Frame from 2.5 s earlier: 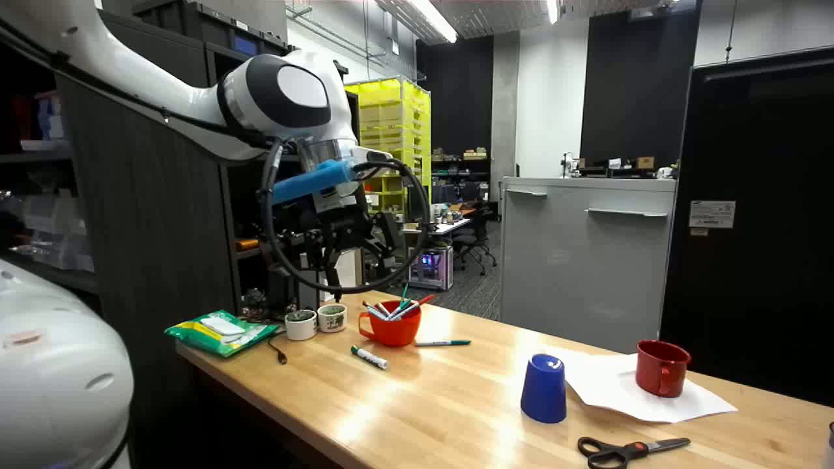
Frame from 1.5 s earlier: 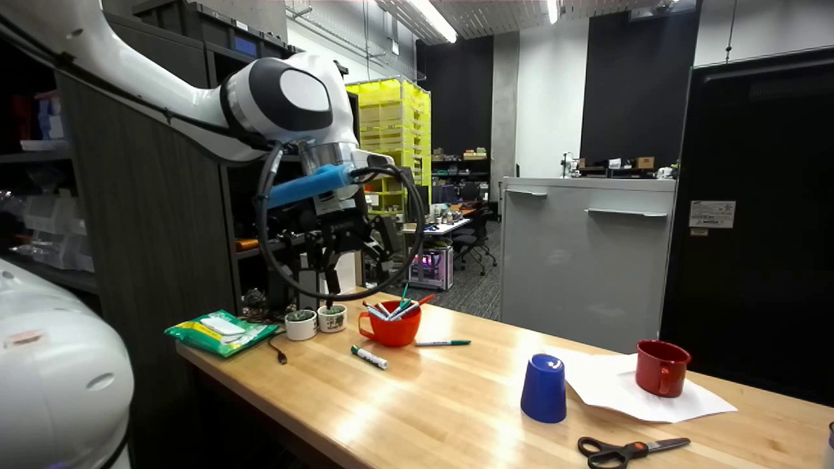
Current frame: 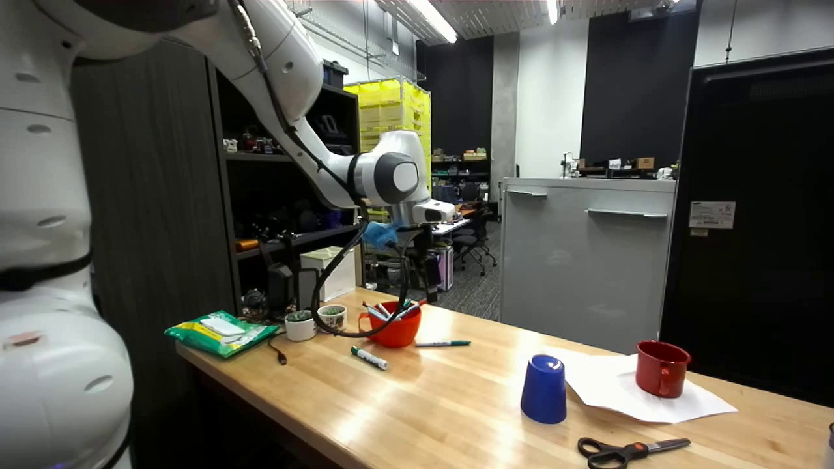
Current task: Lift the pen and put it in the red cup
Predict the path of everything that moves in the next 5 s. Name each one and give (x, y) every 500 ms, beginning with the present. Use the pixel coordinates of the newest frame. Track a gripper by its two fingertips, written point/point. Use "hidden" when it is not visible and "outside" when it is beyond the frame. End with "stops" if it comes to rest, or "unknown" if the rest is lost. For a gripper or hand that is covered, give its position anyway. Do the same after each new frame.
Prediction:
thin white pen with green cap: (443, 343) (443, 343) (443, 343) (443, 343) (443, 343) (443, 343) (443, 343) (443, 344) (444, 342) (452, 340) (464, 323)
gripper: (432, 302)/(416, 289) (449, 308)/(437, 294) (454, 321)/(445, 306) (462, 330)/(454, 315) (465, 340)/(458, 324) (466, 348)/(460, 331) (471, 355)/(465, 339) (470, 348)/(468, 342) (469, 346)/(468, 343) (477, 343)/(476, 341) (490, 324)/(489, 322)

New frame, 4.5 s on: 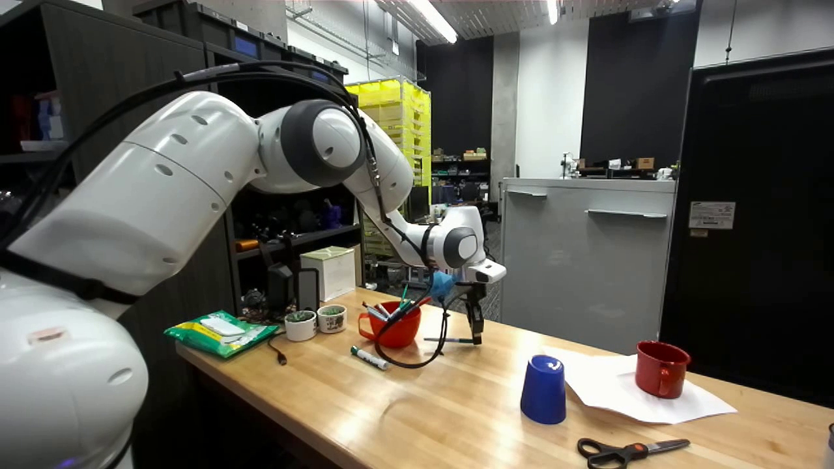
thin white pen with green cap: (452, 340) (464, 322) (465, 290) (453, 275) (446, 278) (448, 282) (443, 289) (435, 296) (430, 301) (427, 304) (424, 307)
gripper: (478, 342)/(477, 340) (491, 322)/(490, 320) (490, 288)/(488, 286) (477, 271)/(476, 269) (474, 273)/(473, 271) (475, 272)/(473, 271) (464, 276)/(462, 274) (457, 284)/(455, 282) (453, 291)/(451, 290) (451, 294)/(450, 293) (449, 297)/(447, 295)

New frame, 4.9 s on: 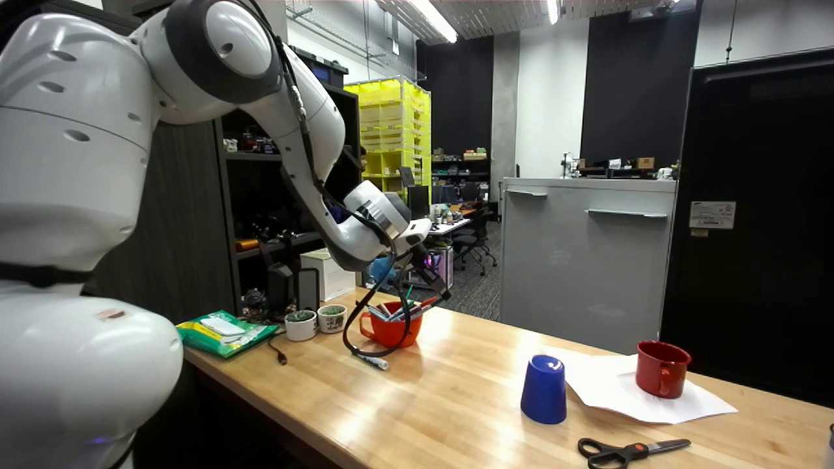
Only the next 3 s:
thin white pen with green cap: (425, 306) (417, 311) (412, 315) stops
gripper: (449, 296)/(448, 295) (450, 299)/(443, 295) (452, 298)/(440, 288) (432, 307)/(420, 294) (408, 302)/(397, 287) (395, 294)/(379, 280) (407, 292)/(376, 282)

